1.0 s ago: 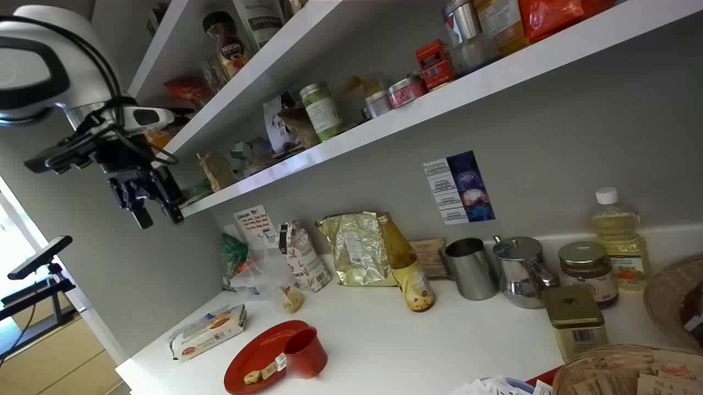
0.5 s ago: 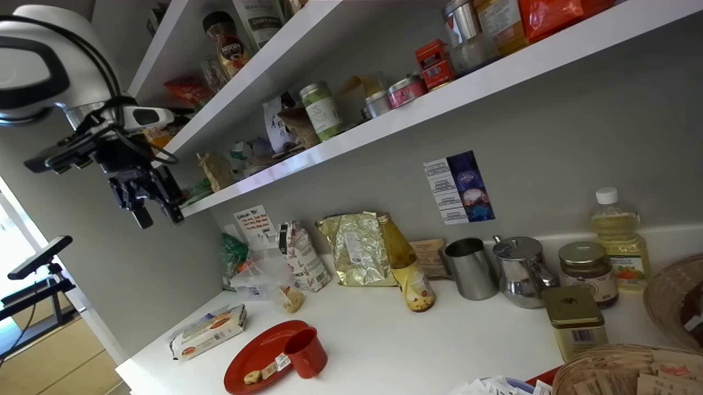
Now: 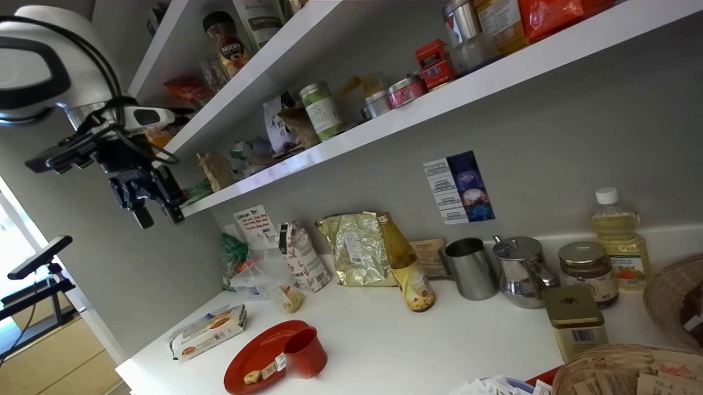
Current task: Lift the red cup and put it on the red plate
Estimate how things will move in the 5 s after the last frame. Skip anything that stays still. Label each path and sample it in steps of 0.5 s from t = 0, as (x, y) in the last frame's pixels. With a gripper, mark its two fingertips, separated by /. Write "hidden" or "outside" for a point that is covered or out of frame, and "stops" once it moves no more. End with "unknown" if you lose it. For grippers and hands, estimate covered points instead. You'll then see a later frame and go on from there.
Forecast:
gripper: (181, 225)/(152, 228) (212, 245)/(184, 242) (236, 292)/(209, 284) (264, 317)/(241, 301) (298, 341)/(280, 322) (304, 331)/(289, 315) (310, 341)/(296, 326) (310, 350)/(295, 336) (309, 360)/(294, 345) (312, 364)/(304, 356) (311, 360)/(309, 358)

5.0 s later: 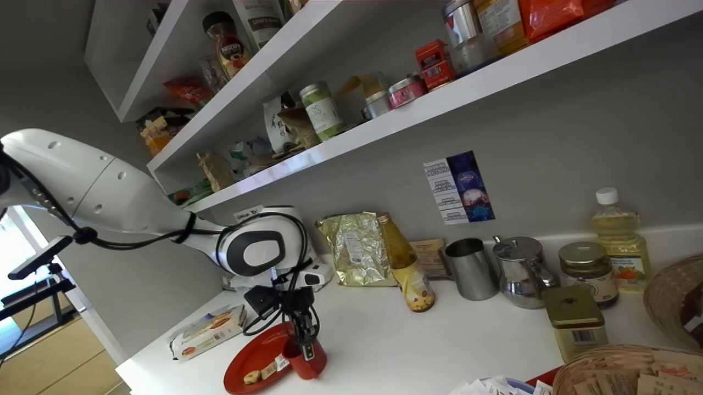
red cup: (305, 354) (307, 352) (304, 322) (280, 304) (255, 316) (236, 328) (239, 338) (243, 347) (248, 348) (254, 350) (258, 351)
gripper: (311, 360)/(309, 358) (312, 357)/(310, 356) (312, 323)/(311, 322) (287, 304)/(285, 303) (255, 310)/(253, 309) (244, 326)/(242, 326) (250, 335)/(249, 335) (250, 342)/(249, 341) (256, 345)/(254, 345) (265, 347)/(263, 347) (268, 346)/(263, 345)

